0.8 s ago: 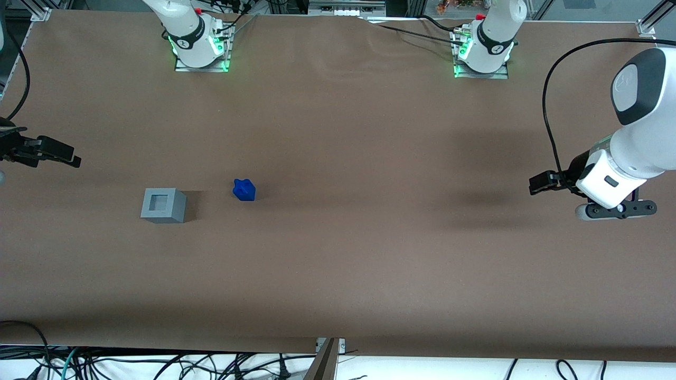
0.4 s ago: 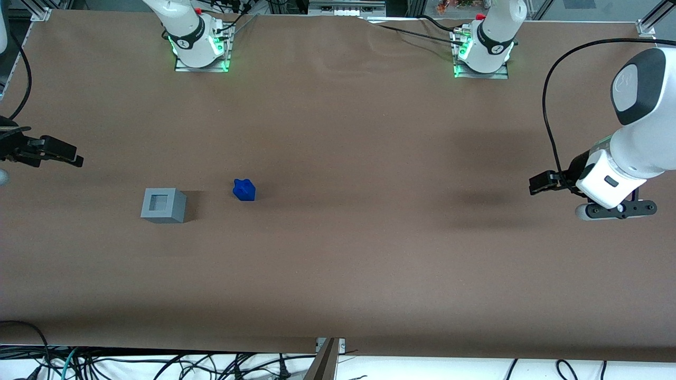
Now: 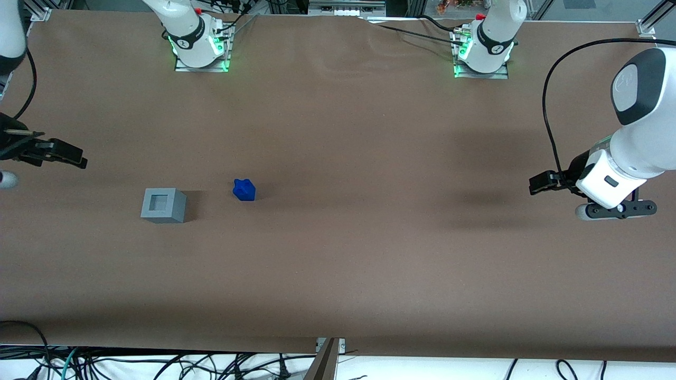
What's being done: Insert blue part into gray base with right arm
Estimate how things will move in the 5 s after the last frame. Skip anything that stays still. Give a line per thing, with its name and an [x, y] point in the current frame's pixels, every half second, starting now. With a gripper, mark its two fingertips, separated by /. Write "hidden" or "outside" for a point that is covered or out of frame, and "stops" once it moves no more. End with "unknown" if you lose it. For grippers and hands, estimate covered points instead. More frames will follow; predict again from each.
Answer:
blue part: [244, 190] [244, 190] [244, 190] [244, 190] [244, 190] [244, 190] [244, 190] [244, 190] [244, 190] [215, 190] [159, 197]
gripper: [44, 163]/[84, 165] [51, 162]/[93, 165] [56, 159]/[97, 161] [57, 159]/[98, 161] [120, 168]/[157, 171] [196, 186]/[227, 190] [218, 184]/[246, 189] [227, 186]/[253, 190] [236, 187]/[251, 189] [211, 185]/[227, 187] [140, 196]/[157, 195]

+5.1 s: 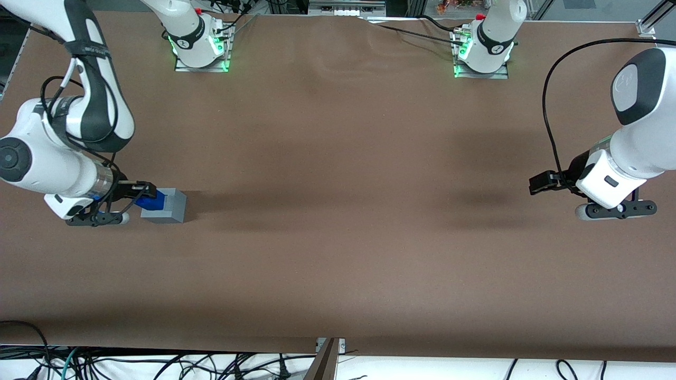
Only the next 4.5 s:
gripper: [138, 196]/[154, 195] [139, 197]/[155, 196] [138, 196]/[154, 196] [140, 196]/[155, 196] [140, 199]/[156, 198] [140, 199]/[156, 199] [144, 200]/[159, 199] [141, 201]/[163, 201] [118, 197]/[149, 197] [65, 162]/[102, 161]

